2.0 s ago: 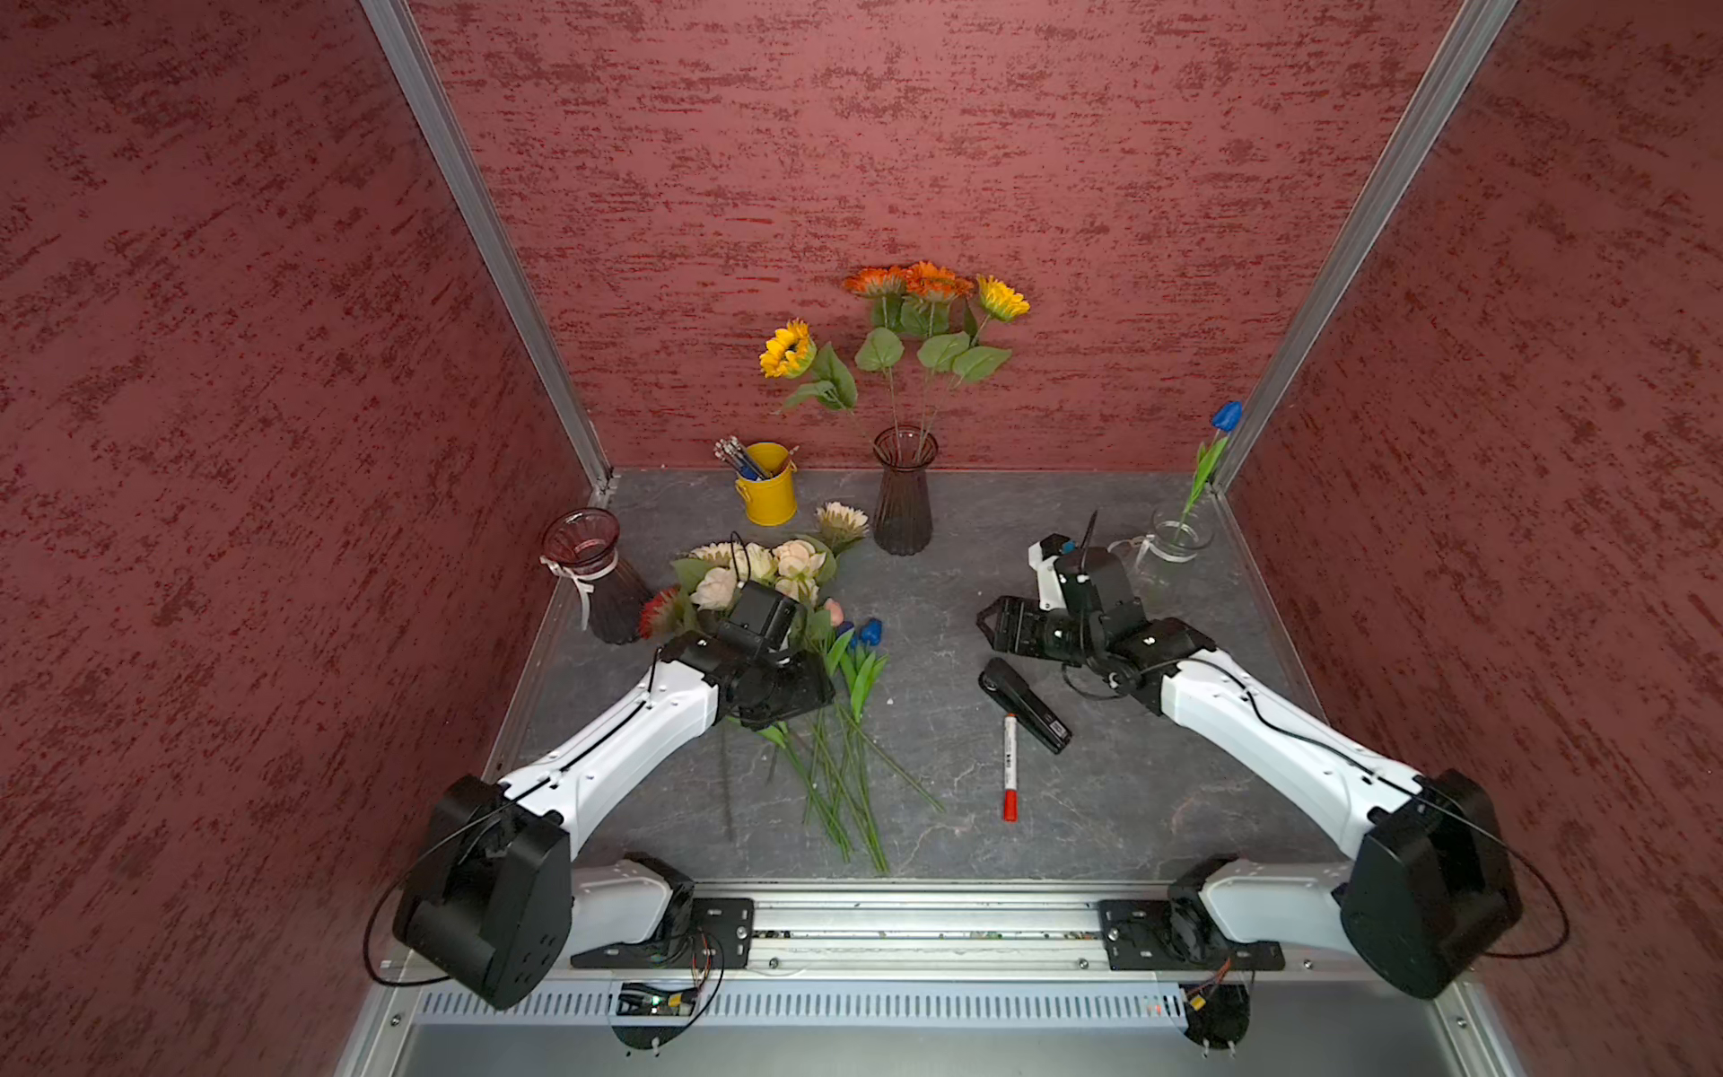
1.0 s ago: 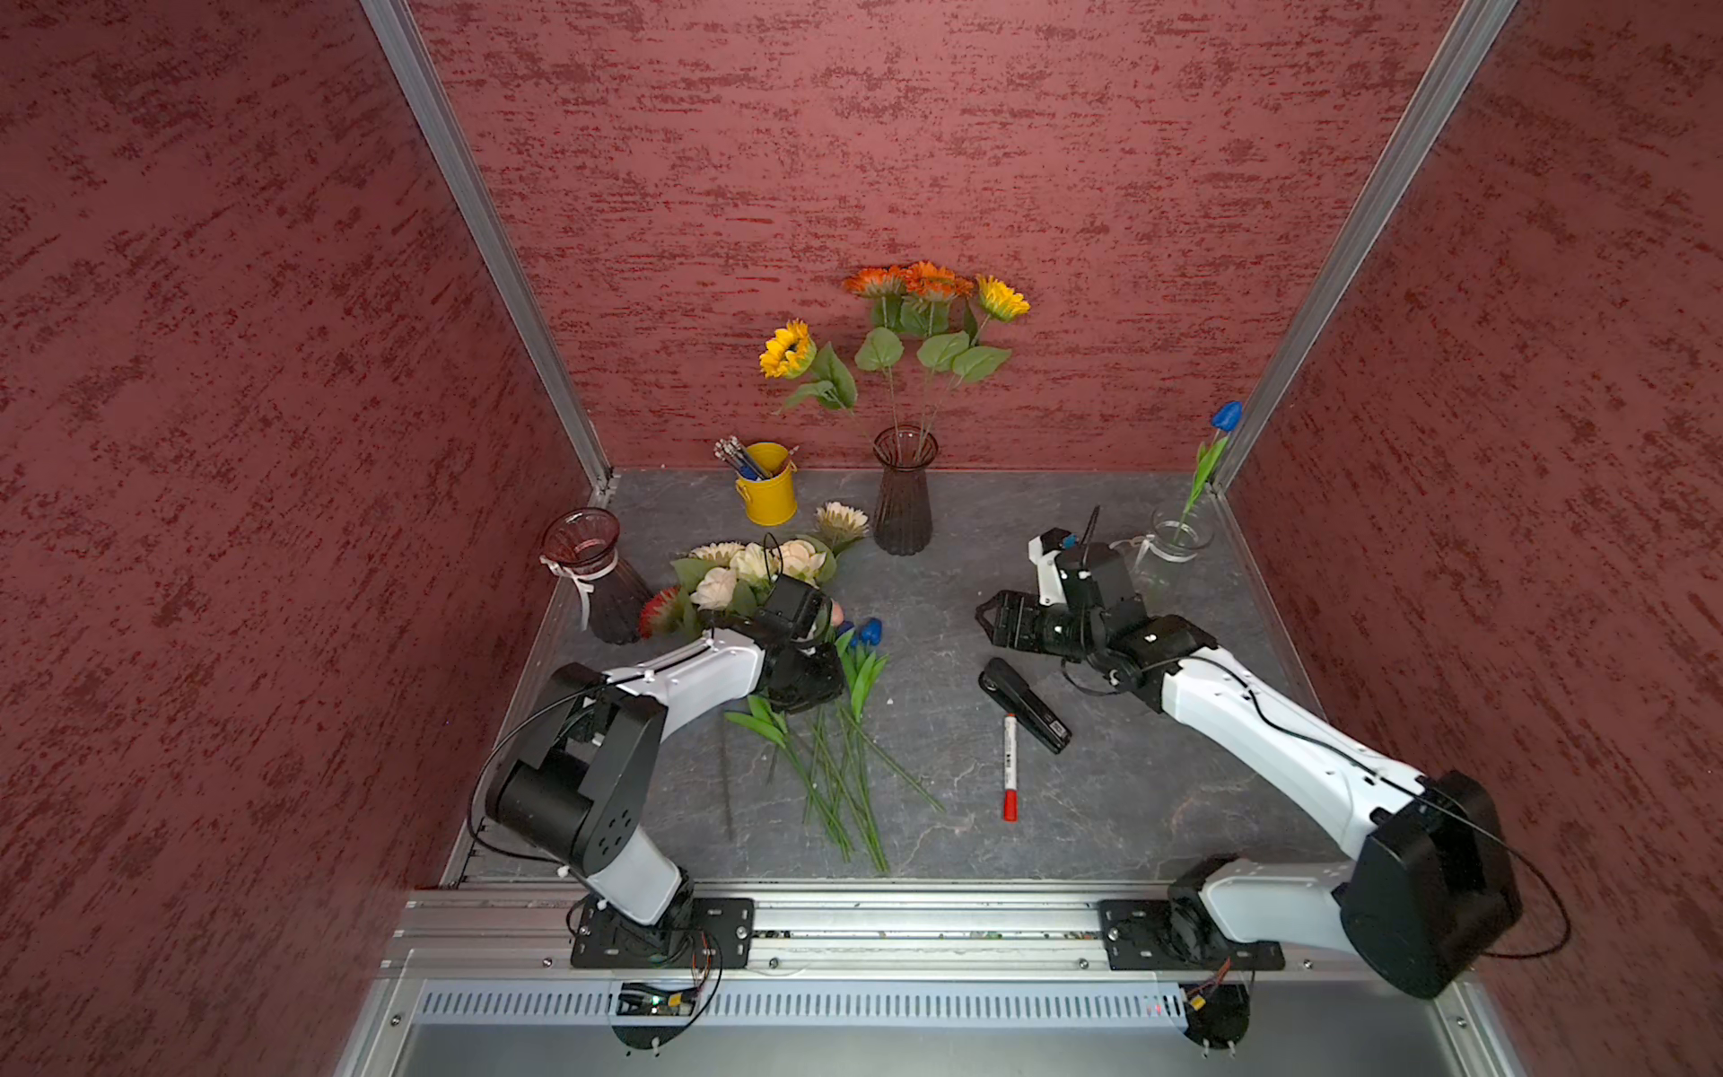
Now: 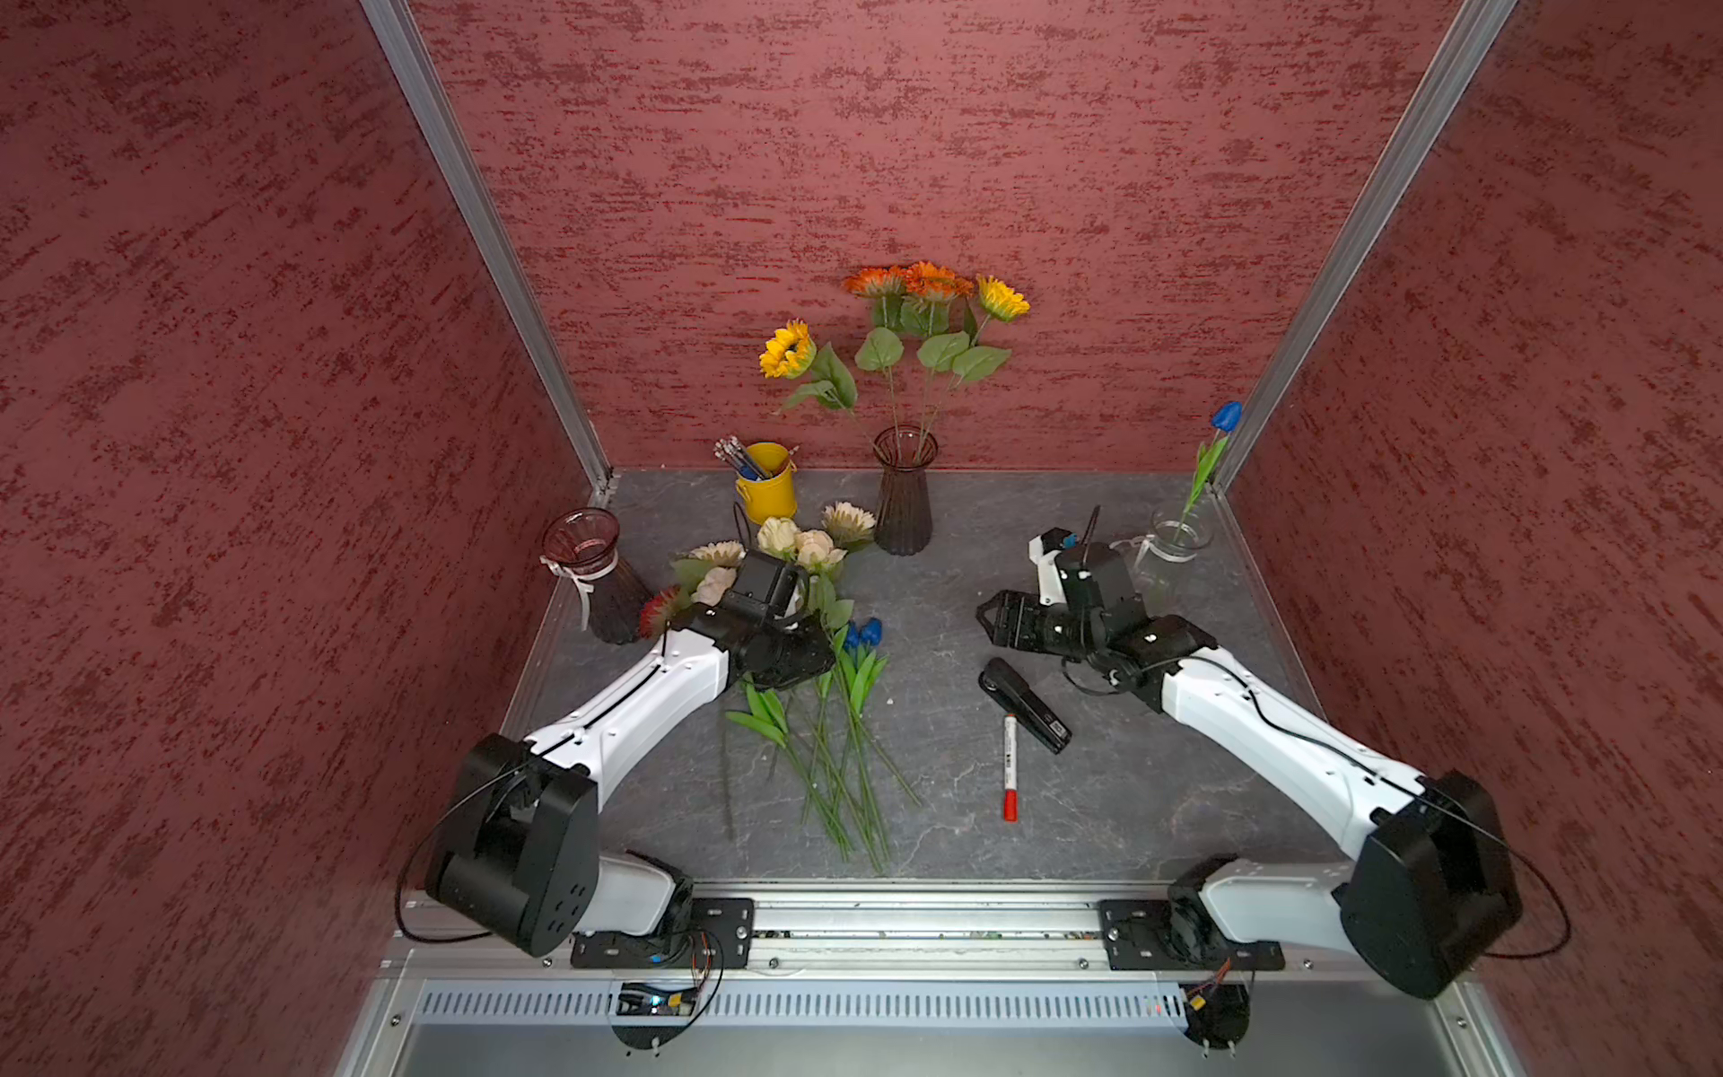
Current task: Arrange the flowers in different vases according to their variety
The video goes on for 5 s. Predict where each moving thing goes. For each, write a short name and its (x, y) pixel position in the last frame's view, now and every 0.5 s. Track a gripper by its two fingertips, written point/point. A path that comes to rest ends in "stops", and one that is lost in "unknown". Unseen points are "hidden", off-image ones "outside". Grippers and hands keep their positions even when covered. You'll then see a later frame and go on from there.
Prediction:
peach rose: (821, 665) (821, 665) (821, 665) (820, 662) (807, 619) (699, 468) (556, 284) (433, 311) (415, 372) (505, 418) (569, 449)
robot's left gripper: (816, 666)/(834, 659) (829, 672)/(851, 663) (839, 667)/(860, 658) (845, 667)/(849, 666) (832, 617)/(834, 616) (670, 497)/(673, 496) (568, 322)/(573, 322) (420, 336)/(424, 335) (469, 419)/(472, 417) (517, 456)/(564, 437) (547, 510)/(614, 478)

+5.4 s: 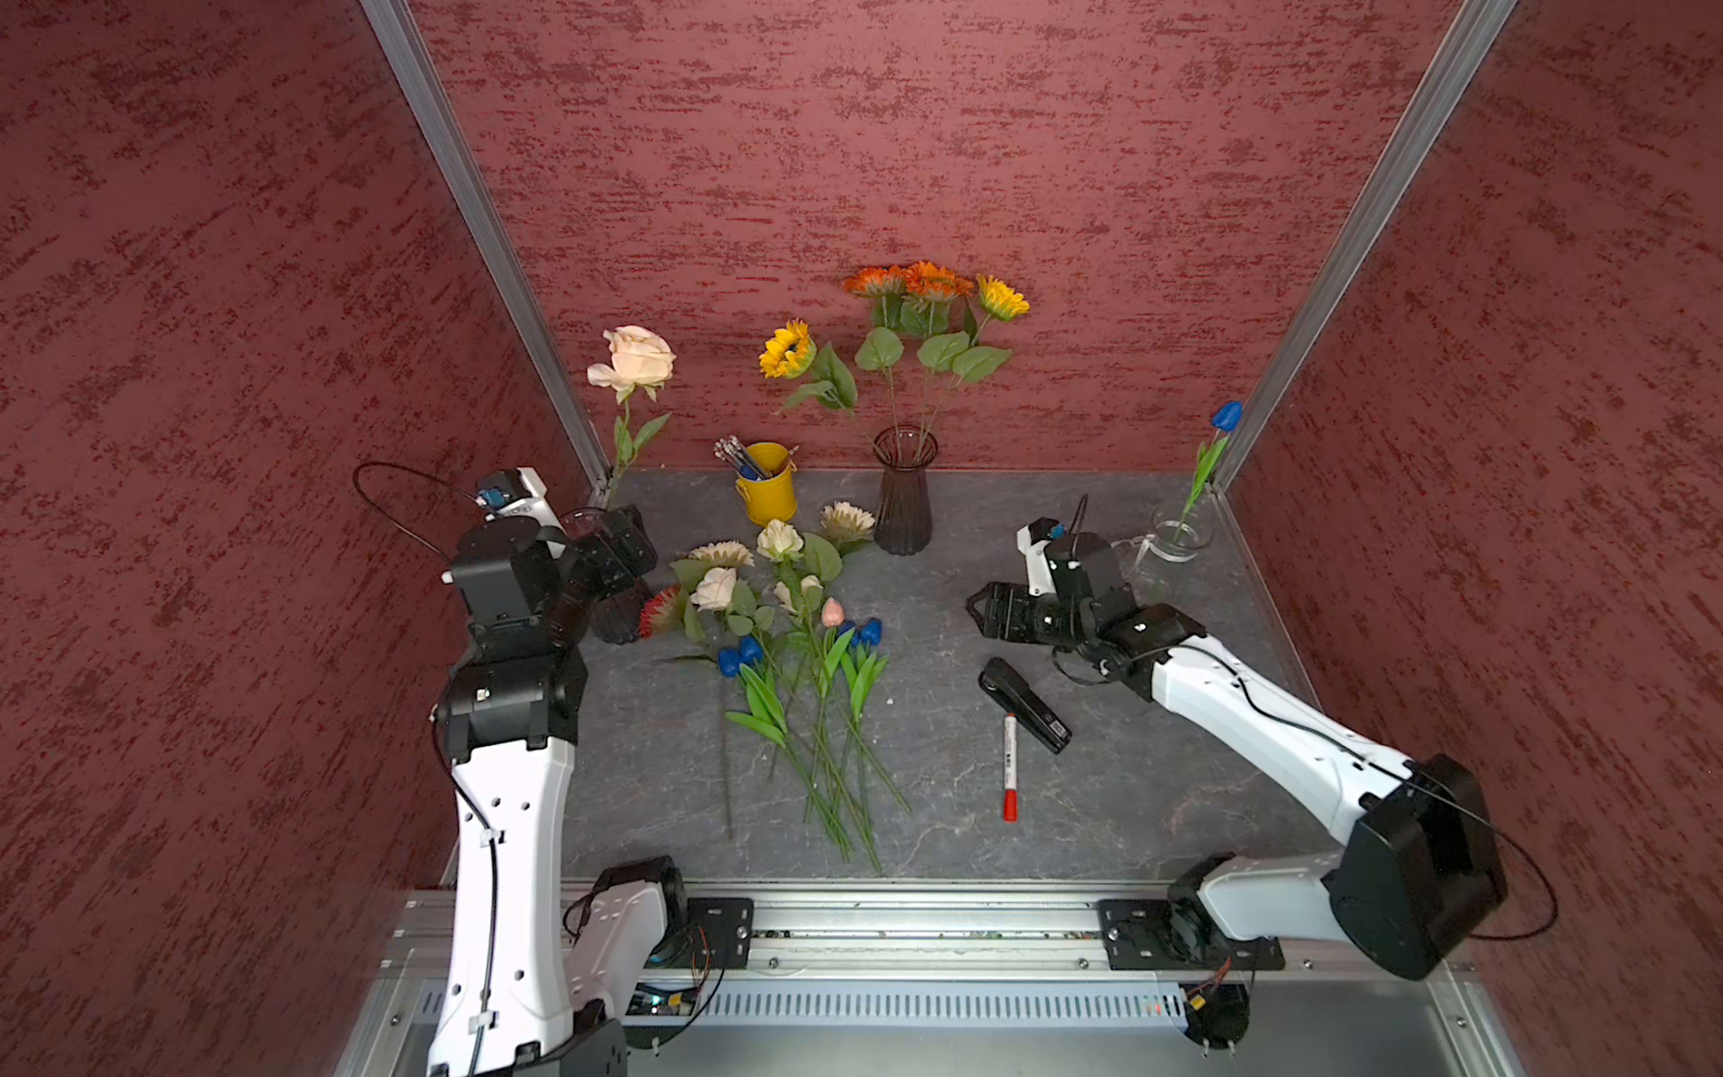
white rose: (816, 652) (816, 652) (816, 652) (816, 651) (817, 650) (818, 649) (818, 649) (818, 649) (812, 634) (805, 615) (752, 555)
robot's left gripper: (565, 543)/(634, 511) (717, 678)/(773, 653) (775, 675)/(815, 654) (806, 651)/(831, 638) (820, 642)/(829, 637) (822, 634)/(823, 634) (814, 636)/(827, 630) (823, 640)/(830, 636) (814, 624)/(816, 623) (800, 624)/(803, 623) (748, 568)/(752, 568)

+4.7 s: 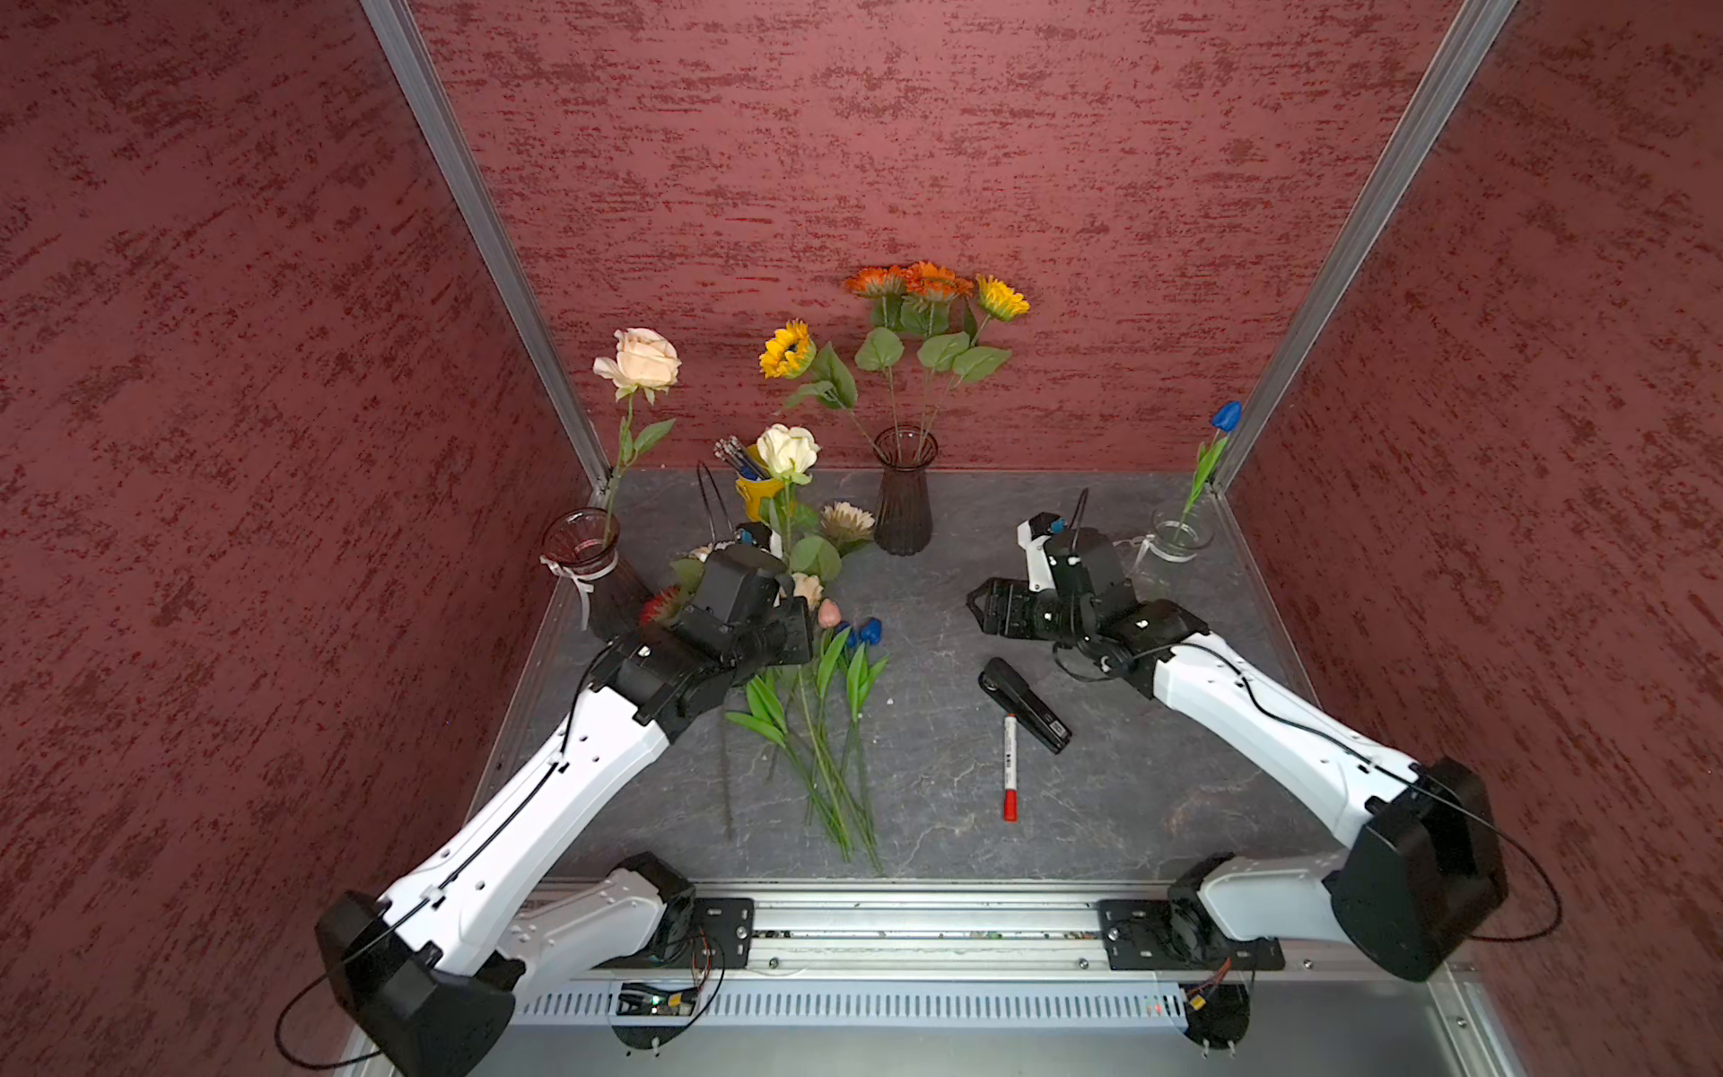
white rose: (802, 609) (727, 528) (654, 482) (629, 464) (594, 427) (559, 389) (527, 346) (456, 278) (505, 362) (554, 430) (552, 462)
robot's left gripper: (796, 615)/(799, 615) (721, 539)/(725, 539) (649, 493)/(653, 492) (629, 486)/(634, 486) (600, 440)/(604, 440) (558, 415)/(563, 415) (529, 375)/(534, 375) (455, 307)/(460, 307) (490, 380)/(494, 379) (566, 433)/(572, 433) (529, 465)/(608, 453)

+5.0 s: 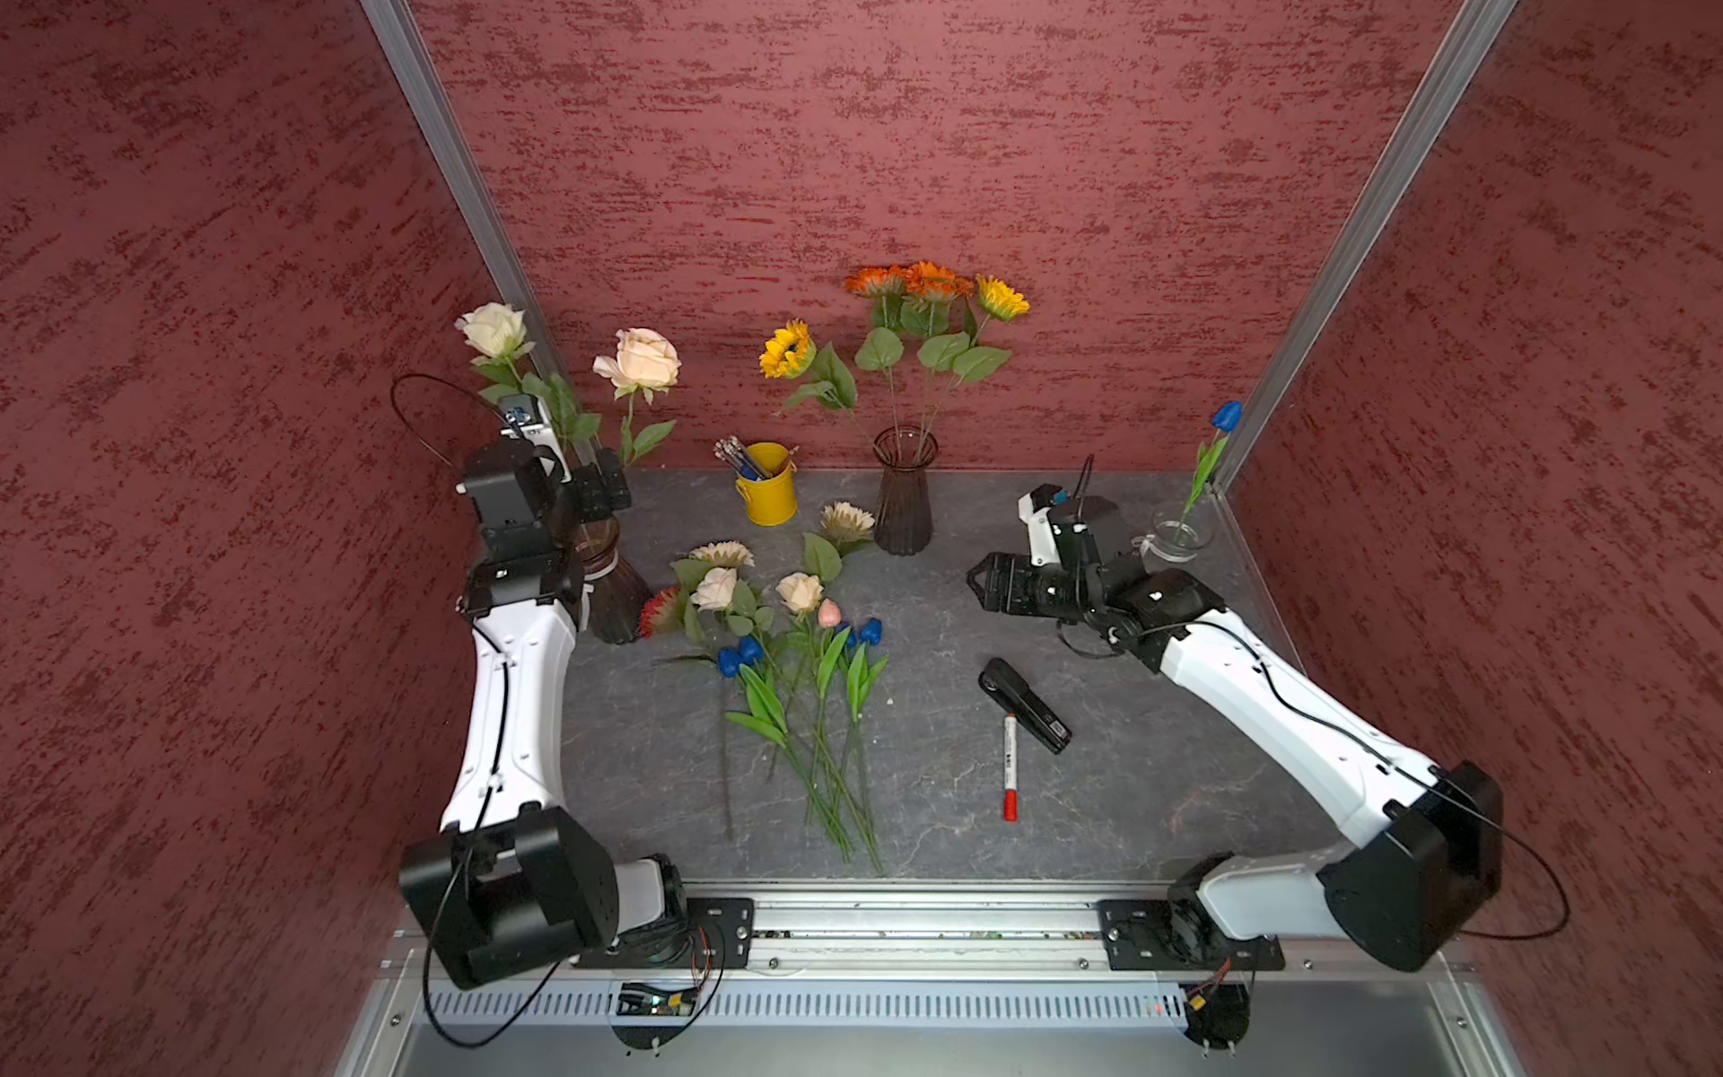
robot's left gripper: (526, 465)/(607, 452) (532, 492)/(620, 474) (574, 532)/(660, 513) (649, 586)/(728, 571) (696, 622)/(773, 613) (715, 636)/(794, 631) (731, 656)/(810, 656) (742, 684)/(820, 683) (729, 729)/(801, 714) (753, 753)/(810, 735) (760, 761)/(811, 740)
robot's right gripper: (969, 577)/(1015, 582) (972, 570)/(1020, 574) (969, 563)/(1017, 568) (961, 586)/(1008, 590) (957, 589)/(1004, 594) (952, 598)/(998, 603) (954, 595)/(1001, 599) (953, 602)/(1001, 605) (940, 625)/(984, 628) stops

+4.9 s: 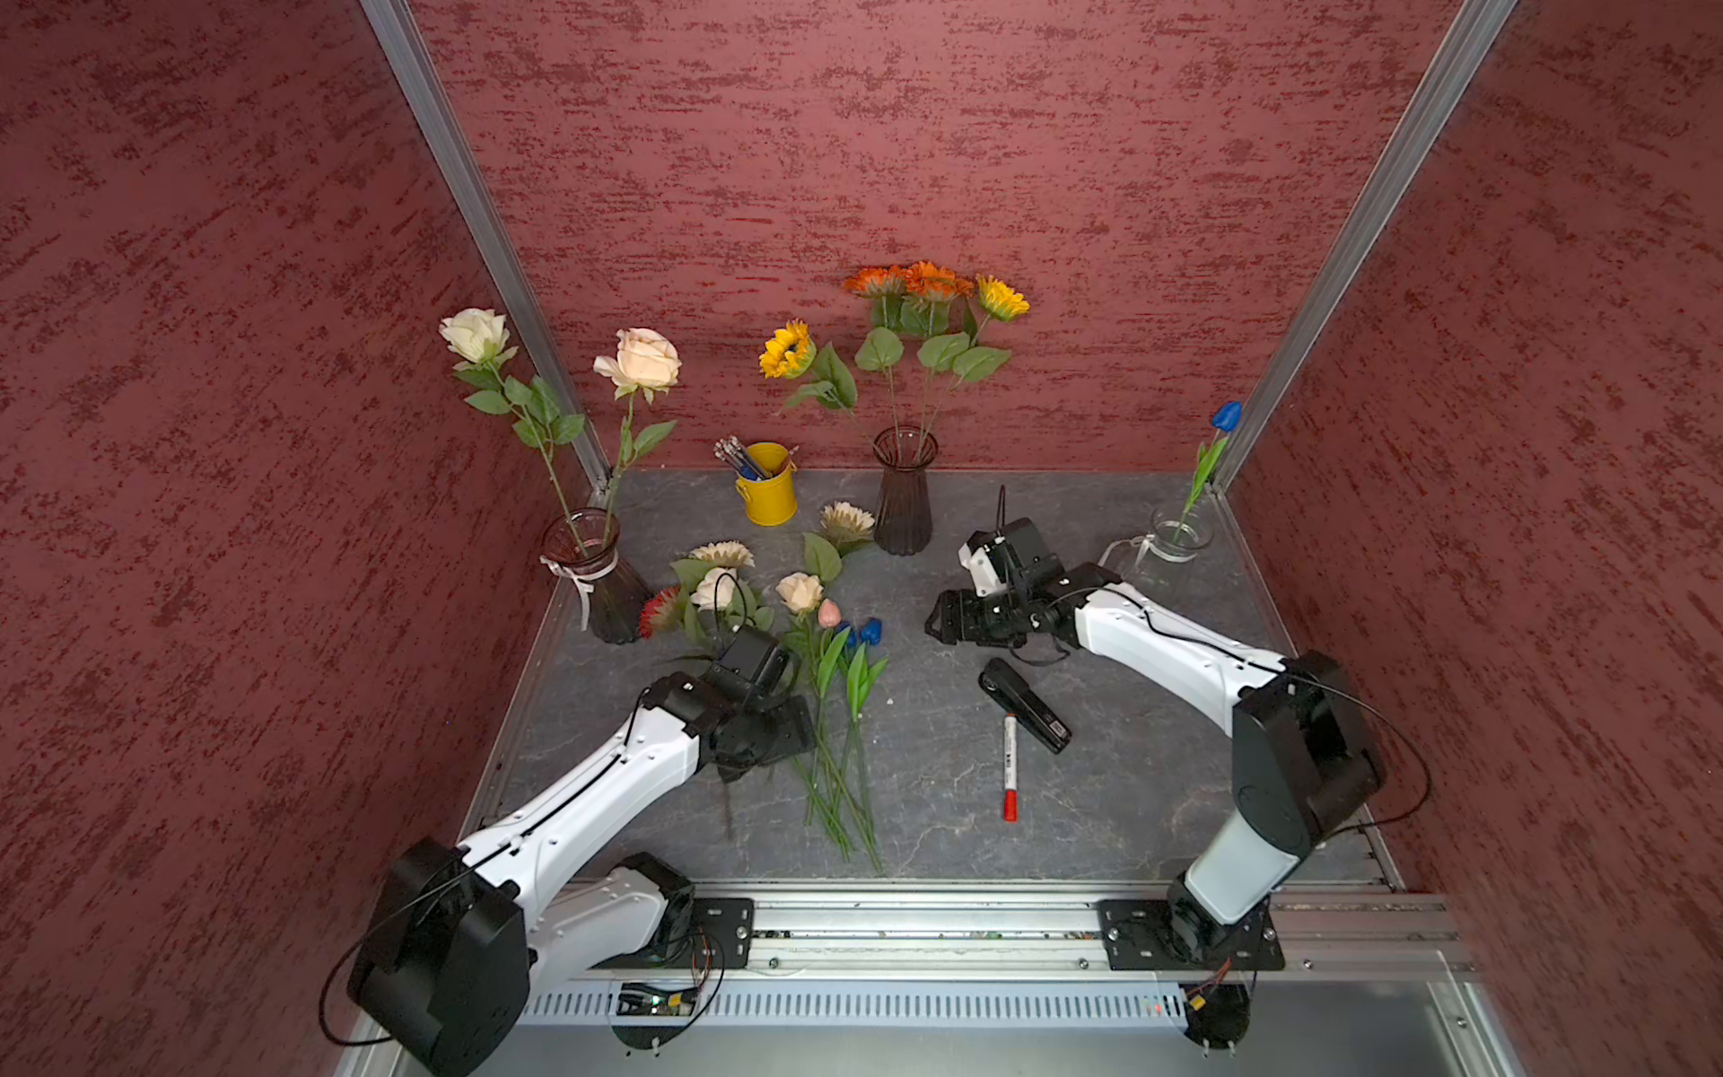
blue tulip: (861, 711) (861, 711) (861, 711) (861, 711) (861, 711) (861, 711) (861, 711) (861, 709) (860, 702) (897, 649) (1046, 509)
robot's right gripper: (927, 628)/(969, 632) (936, 619)/(980, 621) (938, 619)/(982, 621) (904, 656)/(946, 657) (872, 712)/(904, 711) (856, 737)/(884, 737) (850, 739)/(869, 739) (854, 741)/(862, 741) (857, 741)/(859, 741) (877, 707)/(879, 707) (1117, 475)/(1120, 475)

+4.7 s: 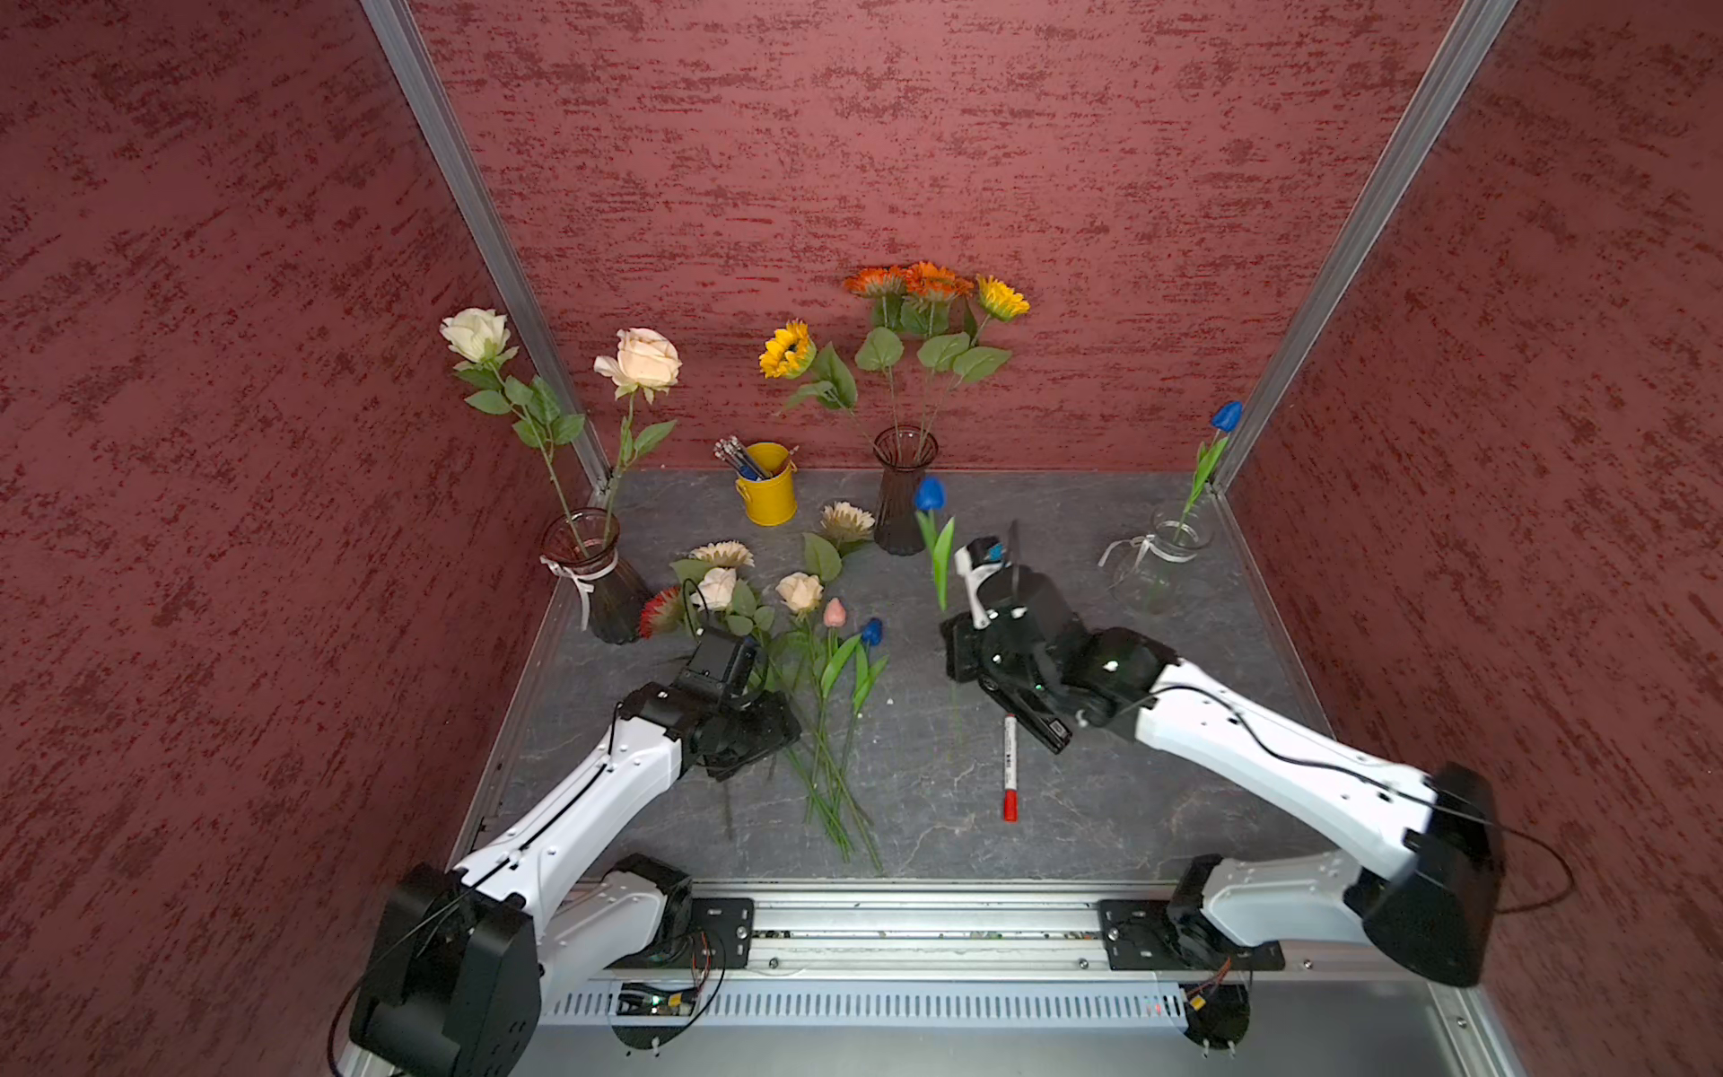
blue tulip: (942, 592) (1137, 435) (1207, 378) (1202, 432) (1188, 495) stops
robot's left gripper: (755, 753)/(799, 729) (758, 753)/(802, 730) (759, 760)/(802, 736) (757, 770)/(801, 745) (761, 771)/(804, 746) (762, 772)/(804, 747) (752, 765)/(799, 738) (755, 754)/(804, 728) (814, 723)/(862, 721) (830, 725)/(865, 727) (845, 730)/(869, 733)
robot's right gripper: (946, 627)/(948, 626) (1155, 437)/(1158, 437) (1197, 406)/(1200, 406) (1204, 438)/(1207, 438) (1182, 486)/(1220, 492) (1206, 471)/(1274, 489) (1014, 553)/(1075, 550) (937, 632)/(992, 626) (976, 601)/(1031, 604) (1021, 592)/(1076, 601) (1022, 606)/(1075, 614)

